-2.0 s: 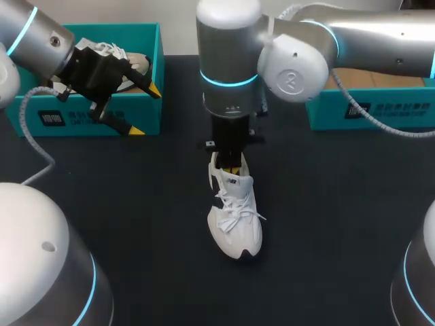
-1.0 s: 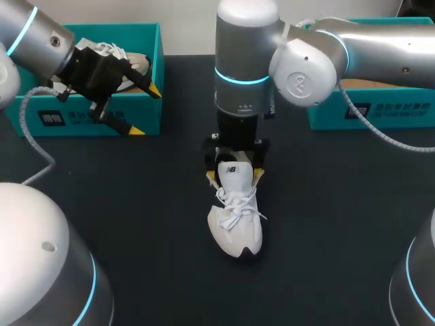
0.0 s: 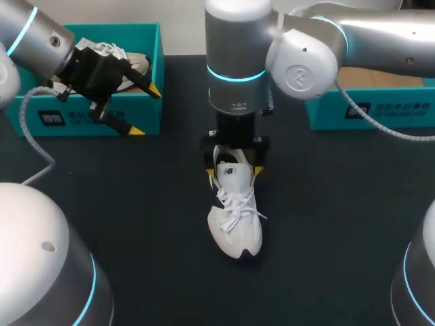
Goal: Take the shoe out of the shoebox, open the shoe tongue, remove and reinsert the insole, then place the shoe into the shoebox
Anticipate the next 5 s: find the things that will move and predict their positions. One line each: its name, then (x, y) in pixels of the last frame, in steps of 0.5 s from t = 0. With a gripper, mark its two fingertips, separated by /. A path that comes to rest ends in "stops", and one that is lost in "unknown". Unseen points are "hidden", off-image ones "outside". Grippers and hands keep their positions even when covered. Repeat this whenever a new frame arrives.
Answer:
robot's right gripper: (215, 179)/(252, 177) (213, 189)/(253, 190) (224, 186)/(239, 186) (228, 176)/(239, 176) (229, 175)/(240, 174) (230, 166)/(241, 164) (230, 145)/(241, 136) (225, 157)/(238, 128) (224, 159)/(227, 130) (228, 166)/(228, 141) (232, 157)/(231, 150)

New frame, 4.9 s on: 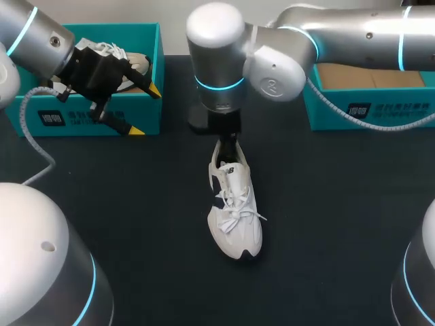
white sneaker: (235, 201) (238, 194) (248, 171) (258, 147) (268, 124) (326, 95) (389, 83) (421, 75) (425, 72) (434, 64) (432, 62)
robot's right gripper: (231, 160)/(231, 148) (228, 150)/(229, 146) (238, 110)/(238, 105) (245, 76)/(245, 71) (249, 74)/(249, 69) (300, 51)/(299, 46) (359, 43)/(357, 39) (391, 41)/(389, 37) (398, 42)/(396, 37) (429, 35)/(428, 31) outside

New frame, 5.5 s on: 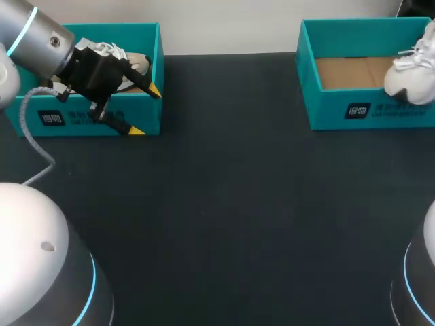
white sneaker: (430, 60) (407, 43) (396, 35) (392, 41) (390, 52) (387, 63) (385, 72) (384, 80) (382, 88) stops
robot's right gripper: outside outside outside outside outside outside outside outside (433, 94)/outside (431, 102)/outside (426, 102)/outside

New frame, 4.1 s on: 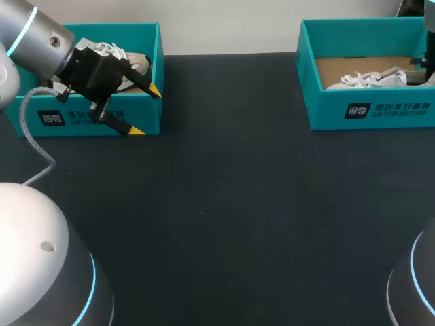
robot's left gripper: (157, 103)/(143, 136) (157, 103)/(143, 136) (157, 103)/(143, 136) (157, 103)/(143, 136) (157, 103)/(143, 136) (157, 103)/(143, 136) (148, 93)/(125, 124) (125, 87)/(93, 105) (128, 90)/(92, 98) (93, 70)/(57, 75) (68, 58)/(33, 60)
robot's right gripper: (431, 96)/outside (431, 102)/outside (426, 101)/outside (427, 87)/outside (414, 71)/outside (397, 82)/outside (392, 88)/(431, 91) stops

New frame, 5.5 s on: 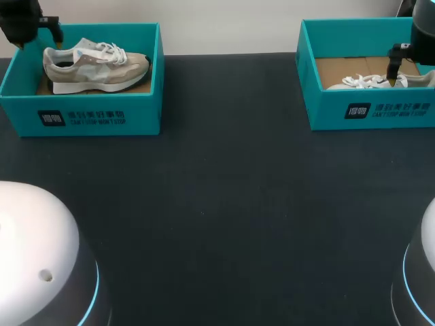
beige sneaker: (96, 68) (96, 68) (96, 68) (96, 68) (95, 65) (89, 54) (83, 41) (77, 29) (87, 43) (101, 58) (141, 90)
robot's left gripper: (58, 51)/(25, 51) (56, 53)/(30, 52) (55, 64)/(40, 63) (56, 70)/(40, 69) (51, 76)/(44, 76) (49, 60)/(44, 60) (37, 34)/(31, 33) (26, 33)/(20, 32) (33, 47)/(27, 46) (42, 62)/(35, 60) (68, 101)/(61, 100)

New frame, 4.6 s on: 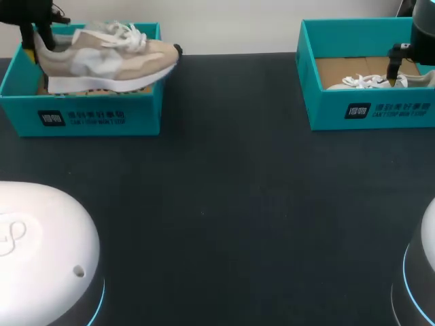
beige sneaker: (104, 60) (150, 97) (197, 133) (222, 164) (232, 192) (232, 209) (232, 216) stops
robot's left gripper: (46, 67)/(39, 66) (74, 110)/(67, 109) (124, 145)/(117, 144) (167, 175)/(160, 175) (168, 200)/(162, 200) (170, 221)/(164, 221) (188, 224)/(158, 224) (178, 202)/(139, 213) (158, 197)/(122, 216) (136, 197)/(108, 226) (124, 203)/(104, 235)

